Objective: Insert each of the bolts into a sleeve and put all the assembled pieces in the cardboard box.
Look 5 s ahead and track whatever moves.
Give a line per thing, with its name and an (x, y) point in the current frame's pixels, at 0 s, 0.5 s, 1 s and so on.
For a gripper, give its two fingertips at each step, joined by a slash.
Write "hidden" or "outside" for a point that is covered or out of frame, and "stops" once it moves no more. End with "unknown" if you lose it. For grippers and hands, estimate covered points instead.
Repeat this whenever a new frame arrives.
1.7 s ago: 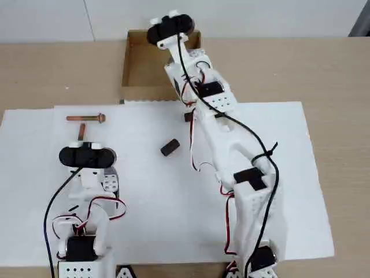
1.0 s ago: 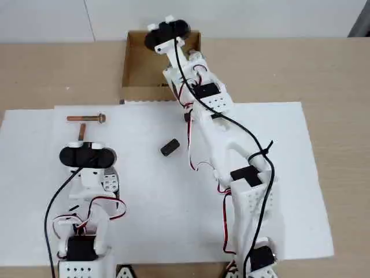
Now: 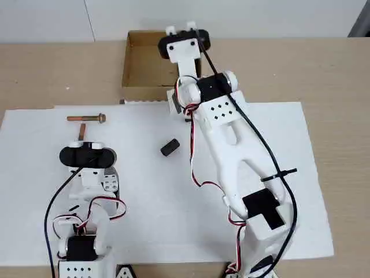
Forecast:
black sleeve: (170, 147) (170, 147) (170, 147) (170, 147) (170, 147) (169, 148) (169, 150) (189, 141) (215, 151) hidden hidden
left gripper: (99, 151)/(108, 149) (99, 151)/(108, 149) (99, 151)/(108, 149) (99, 151)/(108, 149) (99, 151)/(108, 149) (99, 151)/(108, 149) (99, 151)/(108, 149) (78, 149)/(86, 148) (64, 142)/(73, 142) (64, 132)/(73, 131) (65, 119)/(74, 119)
right gripper: (175, 108)/(199, 103) (168, 124)/(192, 119) (163, 135)/(186, 131) (160, 142)/(183, 141) (158, 145)/(179, 145) (160, 146)/(176, 147) (162, 148)/(174, 148) (183, 139)/(195, 140) (209, 149)/(221, 151) (233, 174)/(246, 177) (239, 180)/(252, 183)

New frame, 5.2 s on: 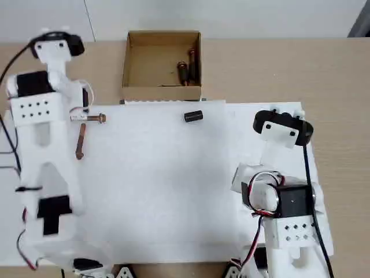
left gripper: (65, 113)/(74, 112) (65, 111)/(74, 114) (69, 110)/(78, 118) (76, 110)/(85, 122) (78, 110)/(87, 125) (80, 110)/(87, 126) (83, 112)/(90, 127) (86, 113)/(91, 126) (87, 112)/(92, 124) (89, 115)/(92, 122) (90, 117)/(93, 123)
right gripper: (239, 180)/(251, 182) (238, 186)/(250, 189) stops

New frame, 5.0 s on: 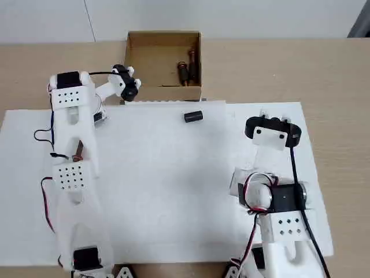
black sleeve: hidden hidden hidden (258, 166) (239, 155) (204, 152) (187, 157) (175, 163) (164, 170) (158, 175) (160, 173)
copper bolt: (90, 120) (84, 103) (104, 82) (124, 60) (112, 105) (115, 134) (120, 142) (124, 144) (128, 147) (138, 150) (140, 151)
left gripper: (90, 117)/(93, 123) (88, 97)/(92, 104) (104, 76)/(111, 81) (120, 56)/(129, 57) (107, 97)/(120, 95) (104, 122)/(116, 119) (107, 130)/(118, 126) (111, 134)/(122, 131) (114, 138)/(126, 135) (125, 141)/(136, 138) (127, 142)/(139, 139)
right gripper: (236, 185)/(248, 187) (239, 177)/(251, 180) (244, 171)/(259, 173) (250, 166)/(266, 167) (231, 156)/(247, 155) (198, 155)/(211, 151) (181, 160)/(194, 155) (169, 166)/(181, 159) (158, 173)/(169, 164) (152, 178)/(163, 168) (154, 177)/(164, 166)

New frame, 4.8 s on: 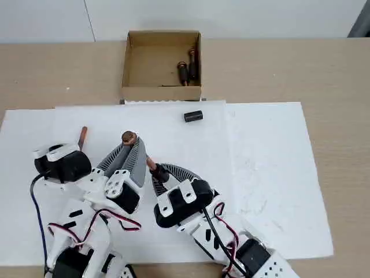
black sleeve: (160, 173) (160, 173) (160, 173) (161, 173) (162, 173) (162, 173) (162, 172) (183, 165) (203, 158) (212, 143) (200, 103)
copper bolt: (140, 151) (141, 152) (143, 153) (152, 162) (158, 171) (161, 174) (163, 174) (184, 167) (204, 161) (213, 145) (210, 128)
left gripper: (127, 141)/(139, 138) (128, 143)/(139, 140) (130, 145)/(142, 141) (139, 155)/(152, 153) (145, 164)/(158, 164) (144, 163)/(163, 167) (136, 155)/(160, 163) (108, 153)/(122, 155) (94, 152)/(102, 151) (101, 152)/(109, 152) (102, 153)/(110, 152)
right gripper: (154, 177)/(164, 166) (154, 177)/(164, 166) (154, 176)/(164, 166) (155, 176)/(165, 166) (155, 176)/(166, 166) (155, 176)/(166, 166) (156, 176)/(166, 165) (177, 167)/(189, 160) (197, 159)/(210, 155) (205, 145)/(219, 141) (194, 105)/(207, 101)

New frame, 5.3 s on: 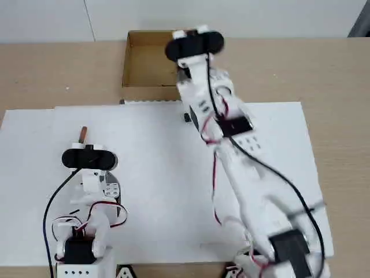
black sleeve: (185, 68) hidden hidden hidden hidden (172, 77) stops
right gripper: (179, 71)/(191, 67) (169, 61)/(180, 56) (165, 65)/(184, 54) (169, 76)/(192, 61) (177, 92)/(198, 76) (185, 107)/(204, 91) (190, 116)/(203, 99) (192, 120)/(197, 101) (193, 122)/(195, 104) (194, 122)/(193, 108) (194, 122)/(192, 110)

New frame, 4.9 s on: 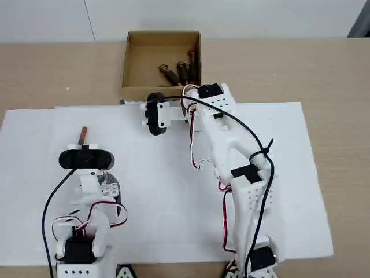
black sleeve: (194, 116) (193, 118) hidden hidden (218, 97) (250, 145) (250, 163) (259, 165) (268, 168) (268, 168) hidden
left gripper: (99, 153)/(107, 152) (99, 153)/(107, 152) (98, 153)/(106, 152) (98, 153)/(106, 152) (98, 153)/(106, 152) (79, 151)/(87, 151) (68, 155)/(76, 155) (61, 152)/(72, 152) (55, 149)/(68, 148) (59, 151)/(75, 155) (65, 153)/(84, 160)
right gripper: (194, 122)/(192, 110) (194, 122)/(191, 112) (186, 114)/(188, 103) (200, 108)/(207, 98) (213, 101)/(224, 93) (244, 149)/(256, 142) (245, 166)/(257, 159) (254, 169)/(266, 162) (262, 171)/(275, 165) (261, 172)/(273, 166) (257, 175)/(269, 169)

